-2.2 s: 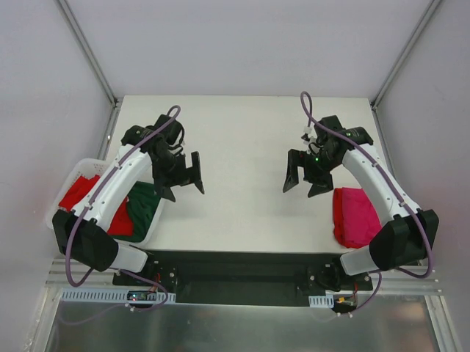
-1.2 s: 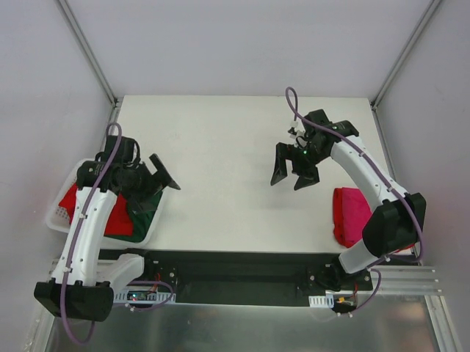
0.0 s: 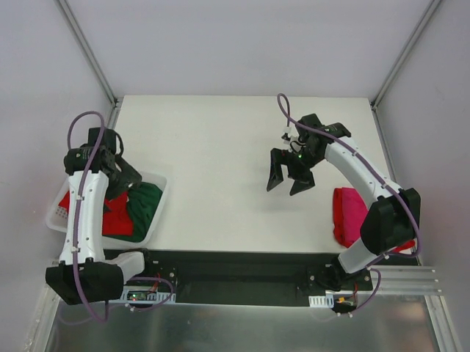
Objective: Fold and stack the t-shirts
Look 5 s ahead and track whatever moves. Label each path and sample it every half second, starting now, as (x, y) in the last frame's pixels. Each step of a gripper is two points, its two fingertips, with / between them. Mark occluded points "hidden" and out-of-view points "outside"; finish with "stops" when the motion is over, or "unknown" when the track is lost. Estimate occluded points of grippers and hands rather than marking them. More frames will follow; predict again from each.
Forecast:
red t-shirt: (99, 205) (99, 205) (99, 205) (99, 205) (99, 205) (138, 190) (185, 172) (243, 172) (258, 194) stops
robot's left gripper: (110, 210)/(135, 190) (103, 221)/(124, 198) (94, 219)/(109, 194) (87, 212)/(104, 189) (103, 206)/(103, 205) (145, 118)/(146, 117) (174, 169)/(175, 168) (235, 163)/(261, 157) (152, 184)/(177, 163) (145, 231)/(169, 210) (153, 210)/(178, 197)
robot's right gripper: (268, 190)/(290, 194) (250, 207)/(272, 207) (245, 216)/(265, 214) (242, 215)/(261, 213) (244, 212)/(263, 211) (249, 216)/(268, 214) (262, 207)/(284, 207) (283, 189)/(307, 194) (282, 189)/(305, 195) (275, 193)/(297, 199) (273, 194)/(295, 200)

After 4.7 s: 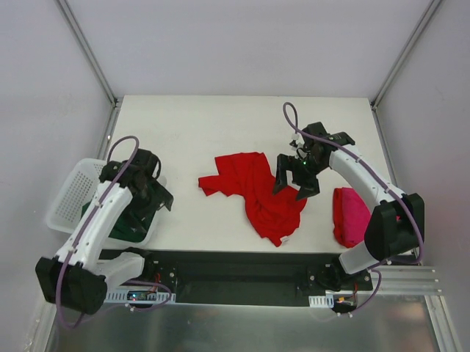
white plastic basket: (107, 202) (110, 210) (117, 213) (156, 167) (169, 163) (172, 158) (169, 147) (167, 137) (187, 125) (205, 114) (205, 114)
dark green t-shirt: (128, 212) (124, 216) (123, 216) (162, 170) (173, 168) (176, 162) (173, 150) (173, 138) (192, 127) (209, 117) (209, 117)
robot's left gripper: (144, 230)/(168, 211) (154, 204)/(179, 193) (164, 183)/(167, 182) (204, 146)/(207, 146) (202, 151)/(228, 150) (120, 185)/(148, 173) (114, 166)/(139, 157) (122, 164)/(125, 163) (135, 141)/(138, 139) (166, 135)/(185, 121) (141, 134)/(158, 117)
robot's right gripper: (273, 194)/(295, 199) (273, 195)/(295, 200) (273, 197)/(295, 202) (274, 200)/(296, 205) (275, 204)/(297, 209) (274, 204)/(296, 209) (276, 207)/(298, 212) (278, 210)/(300, 214) (277, 212)/(299, 217) (280, 220)/(302, 225) (279, 220)/(302, 224)

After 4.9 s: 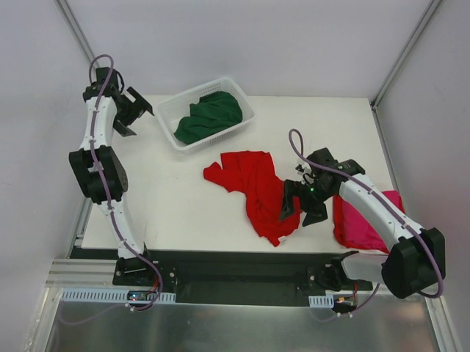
red t-shirt: (259, 193) (259, 193) (264, 201) (268, 206) stops
white plastic basket: (205, 114) (206, 112) (259, 126) (283, 136) (284, 139) (284, 139) (284, 139) (284, 139) (284, 136) (294, 124) (320, 120)
dark green t-shirt: (209, 117) (209, 115) (263, 131) (286, 140) (286, 143) (286, 143) (286, 143) (286, 143) (286, 141) (298, 128) (323, 125)
robot's left gripper: (137, 133)/(153, 115) (174, 136)/(176, 134) (231, 135)/(233, 133) (229, 142)/(244, 130) (194, 140)/(212, 127) (177, 179)/(192, 163) (178, 181)/(192, 164) (178, 184)/(193, 168) (178, 185)/(193, 168) (178, 186)/(193, 169) (178, 189)/(193, 173)
robot's right gripper: (279, 220)/(302, 225) (281, 222)/(303, 226) (281, 223)/(304, 227) (282, 224)/(305, 228) (302, 172)/(328, 175) (294, 166)/(316, 171) (293, 156)/(316, 163) (324, 157)/(348, 164) (324, 165)/(334, 167) (328, 155)/(331, 157) (339, 157)/(341, 160)

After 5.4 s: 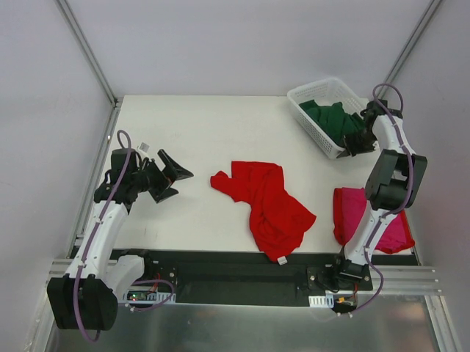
white plastic basket: (332, 117) (357, 115) (359, 114) (359, 114) (361, 115) (361, 114) (359, 114) (358, 115) (360, 117) stops
dark green t-shirt: (334, 123) (355, 119) (356, 118) (355, 118) (355, 118) (356, 118) (356, 117) (353, 118) (356, 120) stops
robot's left gripper: (178, 190)/(192, 173) (177, 192)/(191, 175) (176, 194)/(191, 177) (176, 194)/(191, 177) (176, 194)/(191, 177) (176, 195)/(191, 178) (176, 195)/(191, 178) (176, 194)/(191, 178) (176, 195)/(191, 179) (176, 196)/(191, 180) (177, 158)/(196, 144)
robot's right gripper: (338, 154)/(339, 157) (346, 144)/(345, 147) (341, 142)/(341, 145) (336, 139)/(335, 142) (336, 140)/(335, 144) (339, 141)/(339, 145) (337, 116)/(340, 140) (317, 117)/(325, 139) (336, 121)/(345, 144) (333, 120)/(342, 141) (288, 166)/(308, 178)

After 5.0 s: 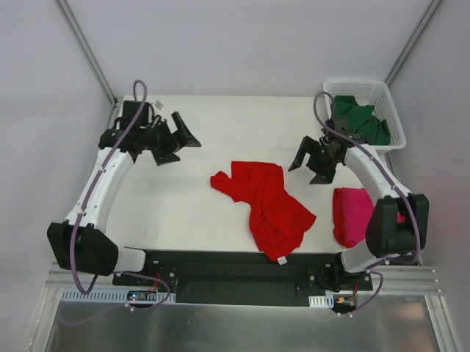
red t-shirt: (269, 207) (269, 207) (269, 207) (269, 207) (267, 203) (264, 196) (265, 195) (267, 196) (267, 197) (268, 198) (248, 191)
robot's left gripper: (181, 158)/(201, 144) (194, 207)/(218, 199) (230, 197)/(254, 193) (225, 203)/(248, 200) (224, 204)/(247, 201) (204, 195)/(227, 187) (217, 162)/(236, 151) (241, 159)/(259, 148) (221, 164)/(239, 152) (233, 165)/(251, 154) (225, 164)/(225, 164)
robot's right gripper: (289, 169)/(309, 180) (293, 220)/(317, 221) (297, 241)/(320, 249) (290, 246)/(307, 251) (294, 235)/(294, 235) (263, 162)/(263, 162) (298, 172)/(298, 172) (322, 191)/(322, 191) (318, 193)/(318, 193) (319, 197)/(319, 197) (319, 199)/(319, 199)

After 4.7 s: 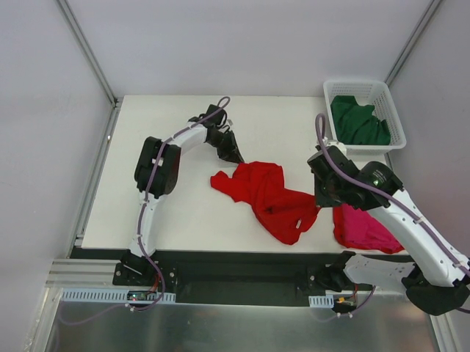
red t-shirt: (269, 199) (237, 186) (233, 199) (231, 208) (231, 208) (230, 205) (229, 198) (229, 193) (225, 186) (218, 171) (210, 156)
robot's left gripper: (243, 163)/(245, 162) (202, 126)/(202, 126) (184, 146)/(197, 141) (189, 156)/(207, 149) (185, 184)/(203, 176) (184, 188)/(201, 179) (186, 187)/(203, 178) (186, 187)/(203, 177) (188, 183)/(198, 177) (189, 123)/(190, 123) (186, 129)/(186, 129)
robot's right gripper: (320, 199)/(320, 199) (319, 200)/(319, 200) (302, 201)/(329, 198) (283, 209)/(309, 204) (269, 216)/(284, 212) (270, 213)/(270, 213) (281, 143)/(298, 141) (284, 194)/(311, 189) (277, 187)/(303, 182) (283, 195)/(310, 190) (283, 198)/(310, 193)

